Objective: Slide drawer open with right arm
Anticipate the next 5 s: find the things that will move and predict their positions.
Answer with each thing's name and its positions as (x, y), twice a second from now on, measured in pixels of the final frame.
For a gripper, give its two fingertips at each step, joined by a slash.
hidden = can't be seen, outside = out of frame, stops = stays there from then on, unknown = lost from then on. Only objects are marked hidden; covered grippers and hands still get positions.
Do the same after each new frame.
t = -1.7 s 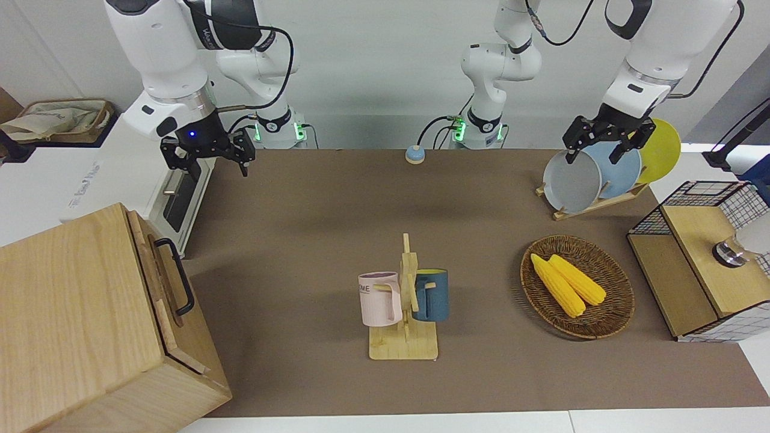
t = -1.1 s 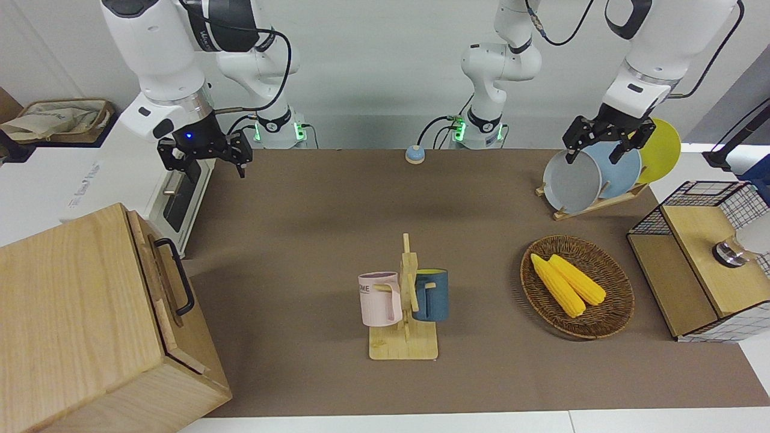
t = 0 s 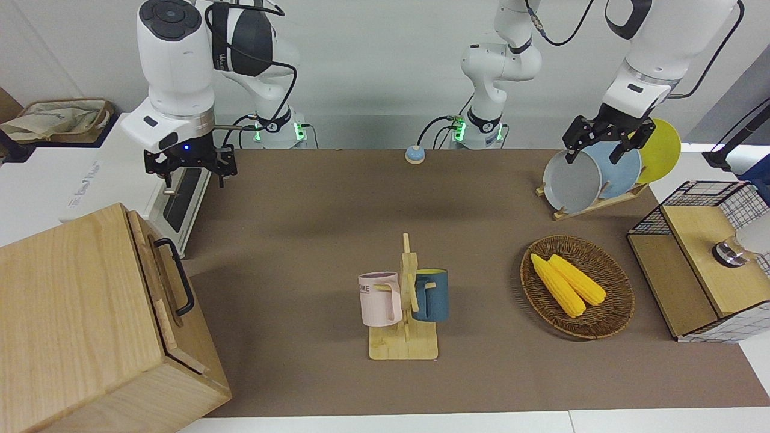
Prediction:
robot's right gripper: (172, 184)/(220, 185) (176, 184)/(224, 187) (179, 189)/(225, 198) (180, 209)/(218, 222) (184, 225)/(214, 241) (187, 242)/(208, 260) (177, 250)/(196, 269) (166, 258)/(185, 276) (163, 264)/(178, 277) (169, 271)/(173, 275) (178, 267)/(181, 271)

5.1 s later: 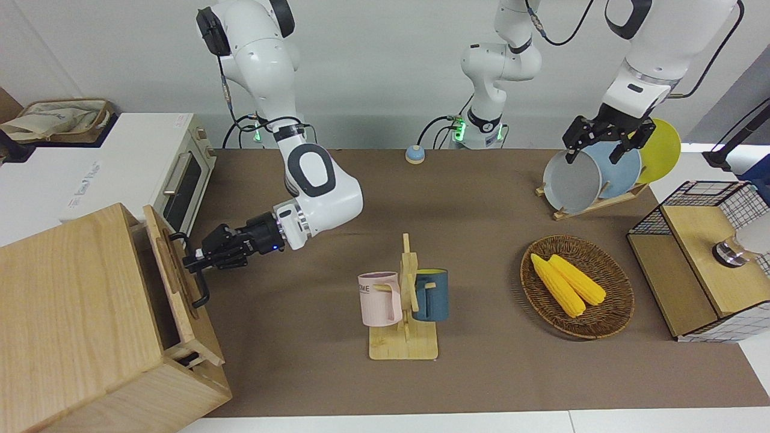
wooden drawer with black handle: (112, 312) (142, 299) (171, 287) (197, 276) (215, 268) (222, 265) stops
small green packet: hidden hidden (182, 270) (209, 258) (227, 249) (234, 245) stops
robot's right gripper: (184, 265)/(187, 268) (214, 251)/(217, 255) (246, 237)/(248, 241) (272, 227)/(274, 231) (291, 218)/(293, 222) (301, 212)/(302, 217) (303, 211)/(304, 217) (313, 194)/(320, 216) (314, 194)/(322, 215) (323, 191)/(341, 209) (322, 185)/(350, 198)

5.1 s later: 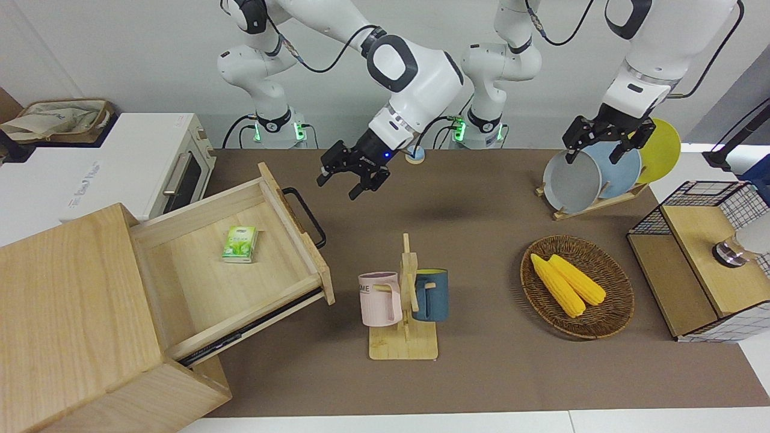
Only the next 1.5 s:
robot's right gripper: (319, 183)/(349, 196) (293, 168)/(332, 178) (262, 156)/(306, 160) (219, 161)/(265, 159)

